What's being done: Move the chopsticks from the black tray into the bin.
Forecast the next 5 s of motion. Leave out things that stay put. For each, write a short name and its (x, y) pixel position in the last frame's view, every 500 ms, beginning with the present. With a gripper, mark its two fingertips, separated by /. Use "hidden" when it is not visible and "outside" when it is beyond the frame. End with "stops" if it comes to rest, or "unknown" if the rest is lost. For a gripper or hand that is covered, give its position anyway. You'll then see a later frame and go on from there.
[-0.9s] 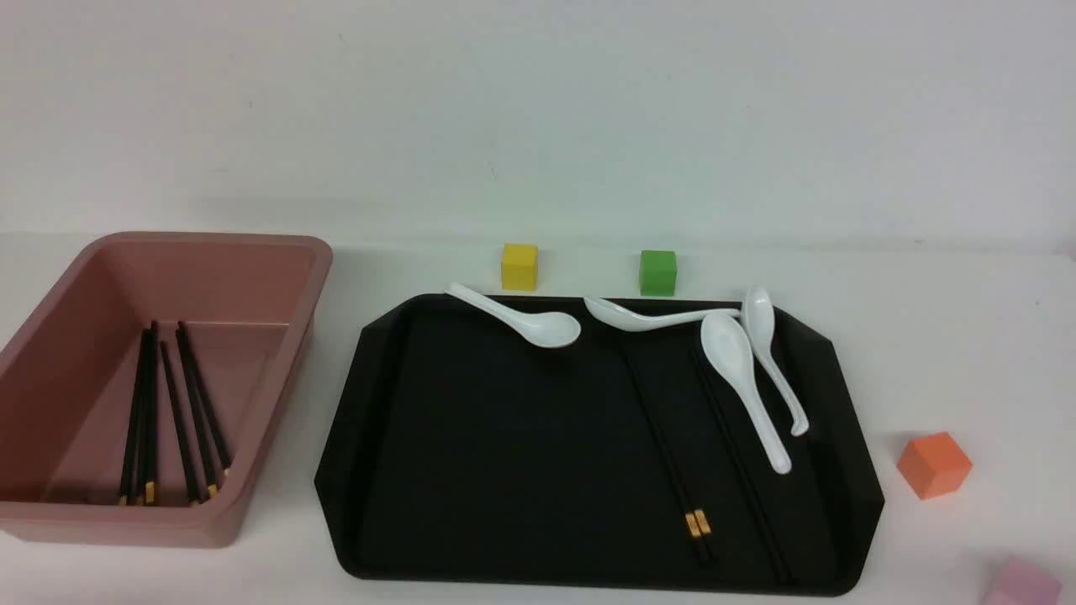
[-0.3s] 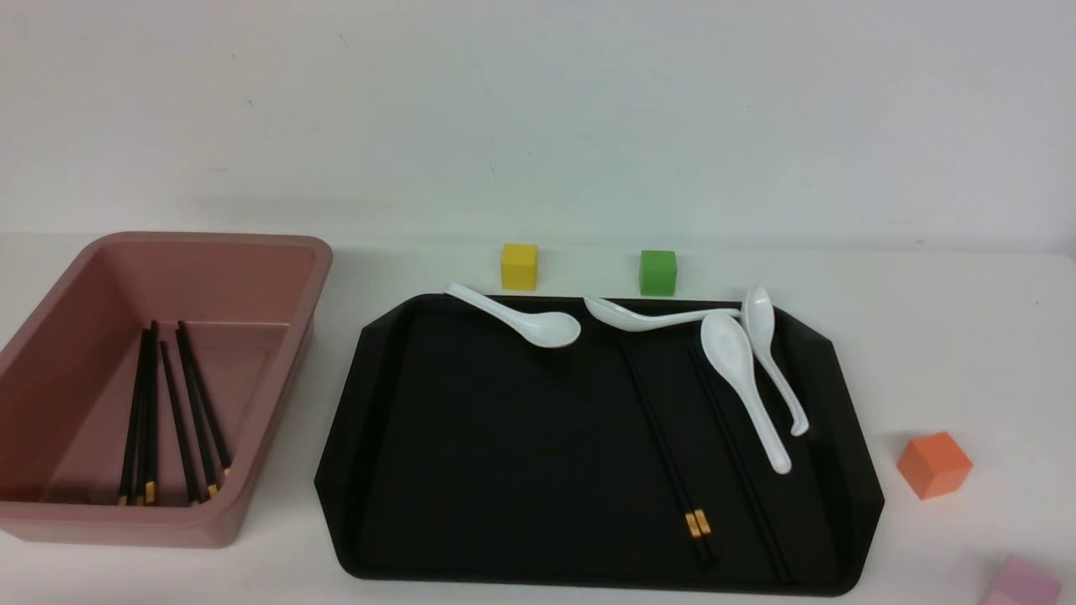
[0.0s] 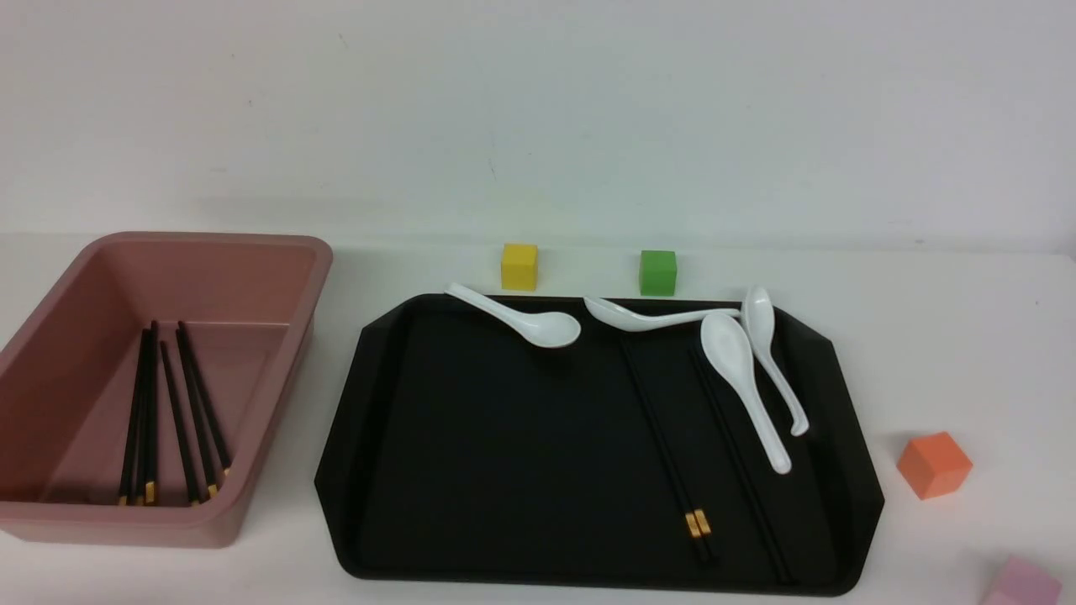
black chopsticks with gold bands: (667, 452) (667, 452) (667, 452) (667, 452) (667, 452) (667, 452) (667, 452) (657, 436) (606, 357) (399, 205) (170, 227)
robot's right gripper: outside outside outside outside (1035, 464)/(1035, 464) (763, 521)/(765, 521) (662, 478)/(694, 470) (673, 503)/(706, 490) (713, 494)/(730, 487) (414, 269)/(431, 270) (154, 356)/(172, 353)

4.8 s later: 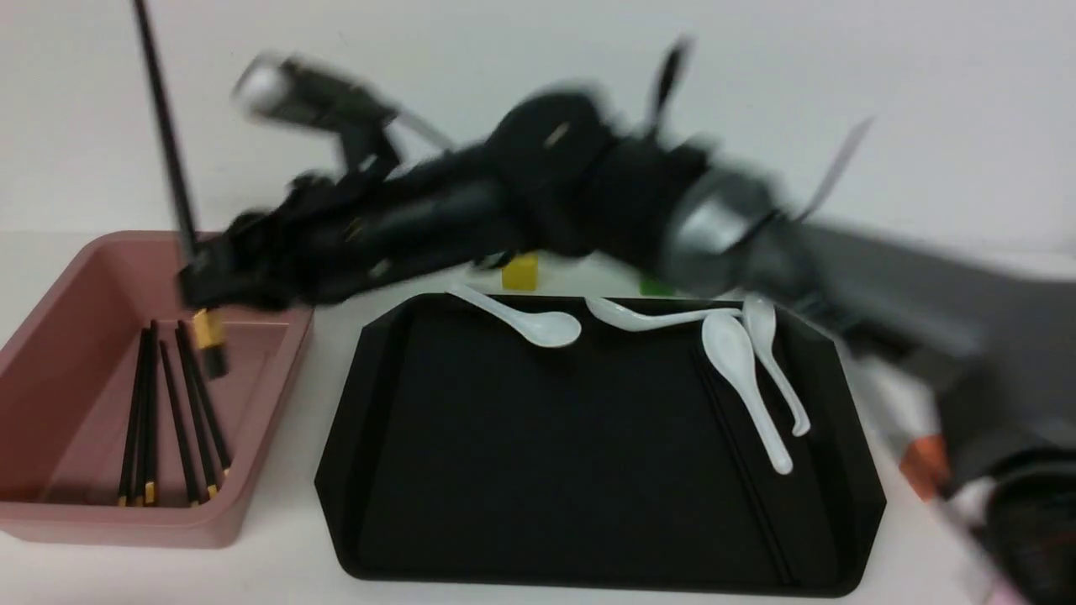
black chopsticks with gold bands: (177, 185) (160, 289) (166, 381) (175, 415) stops
robot's right gripper: (202, 282)/(219, 281) (161, 377)/(180, 372) (244, 344)/(271, 338) (508, 111)/(519, 112) outside outside outside (1073, 532)/outside outside outside outside

